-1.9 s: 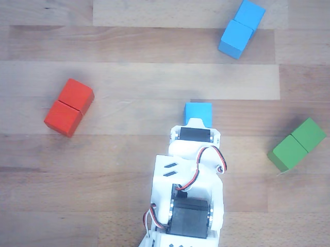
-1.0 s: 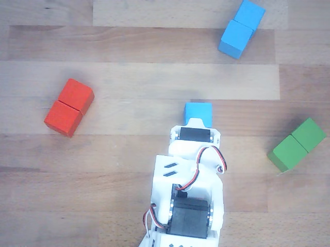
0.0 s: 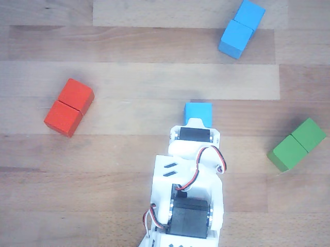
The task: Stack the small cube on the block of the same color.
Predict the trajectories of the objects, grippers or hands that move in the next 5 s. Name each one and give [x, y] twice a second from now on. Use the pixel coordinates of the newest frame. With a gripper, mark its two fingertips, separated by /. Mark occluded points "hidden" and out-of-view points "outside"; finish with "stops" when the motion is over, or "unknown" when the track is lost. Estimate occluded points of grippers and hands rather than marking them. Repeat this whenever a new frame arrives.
white robot gripper: [195, 120]/[195, 127] [194, 122]/[194, 129] [195, 108]/[195, 113] [186, 103]/[187, 118] [184, 100]/[188, 134] [201, 104]/[200, 138] [199, 103]/[198, 134] [199, 105]/[198, 132] [199, 106]/[198, 130] [200, 101]/[199, 122] [208, 74]/[206, 95]

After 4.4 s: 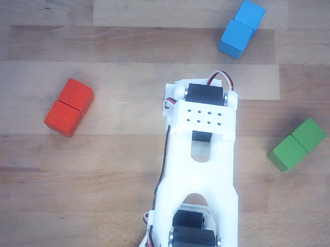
white robot gripper: [199, 107]/[198, 128] [206, 79]/[205, 100] [213, 52]/[212, 73] [223, 27]/[222, 48] [241, 14]/[239, 36] [241, 14]/[239, 36] [242, 14]/[240, 36] [244, 11]/[242, 37] [246, 8]/[244, 38] [279, 15]/[272, 46] [306, 35]/[294, 64]

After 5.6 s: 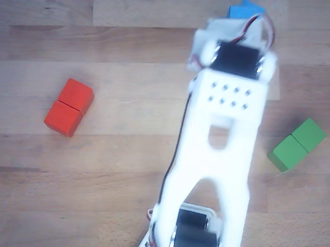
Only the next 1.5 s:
white robot gripper: [223, 63]/[221, 84] [186, 105]/[187, 116] [178, 112]/[180, 119] [183, 113]/[184, 119]

